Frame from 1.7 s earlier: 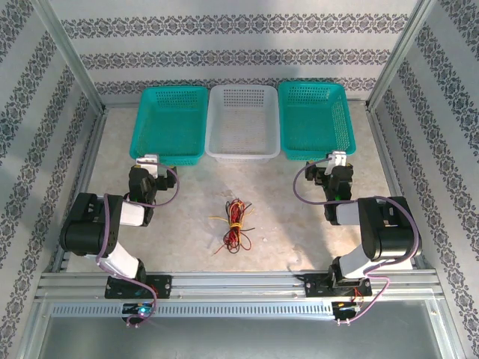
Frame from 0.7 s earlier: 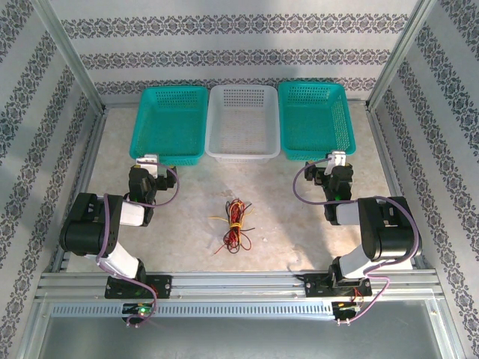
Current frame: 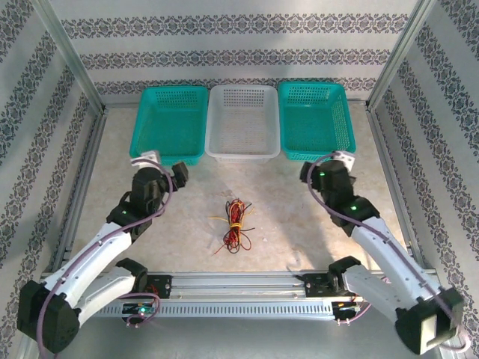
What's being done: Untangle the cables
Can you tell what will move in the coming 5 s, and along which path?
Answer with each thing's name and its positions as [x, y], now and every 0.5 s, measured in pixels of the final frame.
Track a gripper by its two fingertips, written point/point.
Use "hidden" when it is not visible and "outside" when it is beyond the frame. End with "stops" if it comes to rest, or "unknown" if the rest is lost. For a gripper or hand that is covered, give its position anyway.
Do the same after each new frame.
yellow cable: [236, 223] [236, 223] hidden hidden hidden [231, 187] [226, 183] [224, 180] [219, 165] [220, 166] [221, 168]
yellow cable: [232, 215] [232, 215] [230, 214] [226, 214] [224, 201] [220, 179] [213, 176] [212, 174] [206, 165] stops
red cables: [236, 227] [236, 227] [234, 227] [232, 227] [233, 213] [233, 189] [228, 185] [227, 182] [222, 171] stops
black cable: [234, 225] [234, 225] [233, 225] [231, 225] [231, 212] [232, 188] [228, 183] [227, 181] [222, 171] stops
robot's left gripper: [153, 169]/[179, 164] [178, 176]/[200, 174] [182, 183]/[202, 180] [184, 177]/[205, 174] [190, 178]/[212, 175] [212, 169]/[227, 171] [220, 174]/[229, 175] [225, 173]/[226, 173] [213, 160]/[215, 159] [216, 159]/[217, 159] [217, 161]/[218, 160]
robot's right gripper: [311, 165]/[338, 175] [252, 211]/[280, 209] [225, 233]/[245, 228] [226, 232]/[242, 230] [233, 227]/[236, 226] [233, 186]/[235, 185] [229, 191]/[231, 190] [228, 190]/[243, 178] [264, 157]/[285, 152] [225, 145]/[239, 143] [224, 150]/[233, 149]

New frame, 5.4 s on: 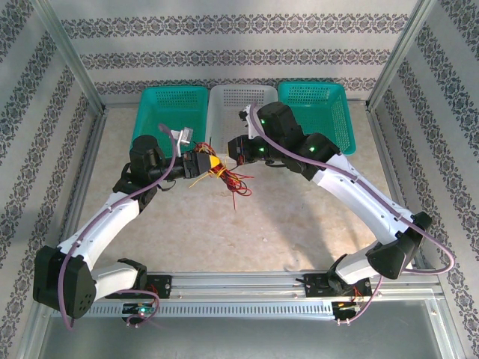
yellow cable: [221, 170] [219, 157] [218, 145] [207, 141] [191, 146] [200, 148] [218, 147] [231, 146] [229, 147] [226, 149] [205, 145]
yellow cable: [207, 166] [204, 153] [202, 141] [189, 136] [171, 142] [179, 149] [198, 156] [210, 162] [211, 156] [209, 144] [184, 134]
red cables: [223, 174] [222, 159] [221, 145] [208, 136] [188, 139] [195, 149] [214, 161] [228, 171] [230, 164] [228, 153] [202, 134]
black cable: [223, 174] [222, 159] [222, 145] [210, 136] [189, 138] [195, 148] [216, 161] [231, 171] [232, 165] [231, 154] [205, 134]
robot's left gripper: [217, 161]/[218, 161] [222, 157]/[223, 157] [216, 137]/[216, 137] [195, 126]/[195, 127] [172, 134]/[174, 134] [187, 143]/[189, 142] [207, 152]/[208, 152] [218, 158]/[219, 159] [220, 153]/[220, 153] [218, 140]/[217, 141] [186, 124]/[187, 125]
robot's right gripper: [228, 149]/[228, 149] [238, 136]/[238, 136] [232, 138]/[233, 138] [230, 151]/[230, 152] [214, 167]/[214, 167] [231, 137]/[231, 137] [242, 114]/[242, 114] [260, 97]/[260, 97] [253, 118]/[253, 118] [237, 143]/[237, 143] [234, 170]/[234, 170]

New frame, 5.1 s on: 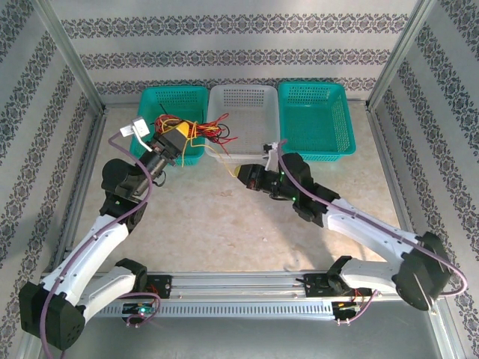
yellow cable: [201, 144] [209, 146] [223, 149] [240, 148] [250, 144] [259, 147] [277, 150] [296, 154] [305, 155] [296, 158] [282, 170]
yellow cable: [180, 132] [180, 139] [187, 147] [198, 154] [208, 157] [209, 157] [199, 158] [189, 159] [202, 177] [225, 202] [221, 206]
red cables: [197, 130] [195, 138] [202, 148] [215, 158] [223, 162] [223, 163] [213, 164] [202, 165] [212, 183] [227, 206] [224, 208]
black cable: [200, 130] [196, 137] [203, 148] [216, 160] [225, 164] [225, 165] [214, 166] [203, 166] [212, 184] [224, 209] [219, 213]
robot's left gripper: [184, 123]/[185, 124] [181, 131]/[183, 131] [189, 142]/[191, 141] [204, 152]/[206, 153] [217, 152]/[217, 153] [215, 145]/[215, 146] [197, 129]/[197, 129] [152, 139]/[153, 139] [208, 177]/[210, 177] [215, 194]/[233, 191] [167, 186]/[192, 181]
robot's right gripper: [235, 171]/[236, 171] [252, 157]/[253, 157] [266, 144]/[266, 144] [275, 119]/[276, 119] [296, 91]/[296, 91] [284, 122]/[285, 122] [308, 147]/[309, 147] [374, 152]/[374, 153] [383, 120]/[383, 120] [365, 117]/[365, 117] [349, 117]/[349, 117]

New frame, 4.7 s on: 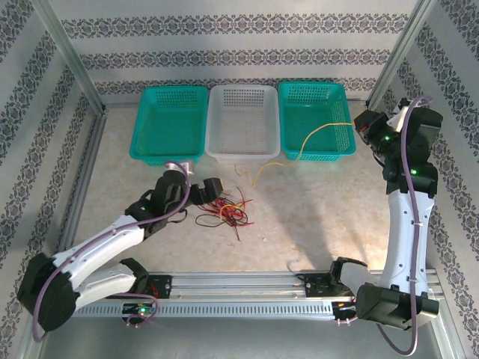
yellow cable: [292, 159] [276, 177] [261, 181] [254, 173] [253, 173] [252, 173] [251, 171] [214, 137] [182, 111] [174, 109] [176, 114]
yellow cable: [228, 207] [216, 205] stops
robot's left gripper: [198, 186]/[220, 183] [180, 168]/[200, 167] [242, 166]/[252, 174] [248, 178]/[254, 183] [251, 181]/[253, 183] [251, 182]/[254, 184] [251, 179]/[251, 179] [236, 163]/[236, 163] [183, 114]/[183, 114] [177, 105]/[184, 105] [164, 108]/[179, 105]
robot's right gripper: [357, 116]/[357, 116] [336, 117]/[337, 118] [300, 115]/[301, 115] [289, 110]/[290, 110] [286, 109]/[286, 109] [283, 110]/[283, 110] [282, 110]/[282, 110] [281, 110]/[297, 115] [307, 149]/[323, 156] [299, 165]/[314, 171] [291, 168]/[306, 173]

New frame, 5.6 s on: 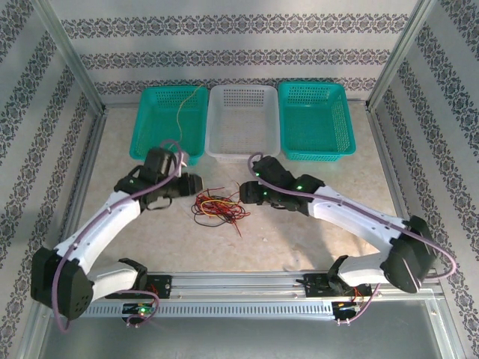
yellow cable: [216, 205] [216, 205] [225, 199] [234, 191] [242, 183] [246, 173] [242, 162] [230, 154] [219, 169] [212, 155] [180, 109]
red cables: [222, 207] [222, 207] [231, 208] [239, 208] [242, 207] [246, 210] [255, 214] [263, 217] stops
black cable: [218, 212] [218, 212] [229, 213] [239, 211] [242, 209] [246, 212] [253, 214] [259, 216] stops
robot's left gripper: [193, 185]/[201, 184] [197, 211]/[204, 210] [209, 207]/[209, 207] [227, 181]/[227, 181] [233, 175]/[233, 175] [237, 166]/[237, 166] [239, 161]/[239, 161] [190, 142]/[190, 142] [176, 152]/[176, 152] [179, 146]/[179, 146] [148, 100]/[148, 100]
robot's right gripper: [244, 192]/[259, 192] [235, 195]/[247, 196] [235, 193]/[248, 193] [241, 182]/[258, 182] [259, 176]/[276, 178] [261, 185]/[276, 190] [256, 185]/[263, 189] [284, 187]/[285, 188] [298, 172]/[309, 178] [288, 161]/[302, 165] [271, 164]/[286, 166]

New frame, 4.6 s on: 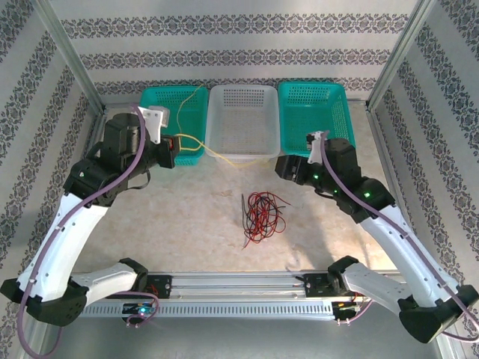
yellow cable: [211, 152] [172, 99] [156, 64] [174, 77] [177, 125] [178, 140] stops
black cable: [259, 216] [259, 216] [259, 216] [259, 216] [259, 216] [259, 216] [259, 216] [259, 218] [261, 214] [261, 210] [260, 205]
robot's left gripper: [177, 140]/[177, 140] [138, 91]/[138, 91] [119, 71]/[119, 71] [134, 87]/[134, 87] [145, 124]/[151, 110] [139, 129]/[149, 113] [166, 124]/[177, 118] [178, 156]/[185, 152] [195, 163]/[202, 161] [235, 170]/[244, 172] [249, 168]/[257, 173]
robot's right gripper: [278, 162]/[292, 165] [271, 164]/[286, 166] [272, 168]/[287, 170] [272, 169]/[287, 171] [272, 170]/[287, 172] [272, 170]/[287, 172] [254, 186]/[272, 186] [236, 212]/[245, 211] [242, 191]/[242, 191] [252, 170]/[252, 170] [255, 150]/[256, 150]

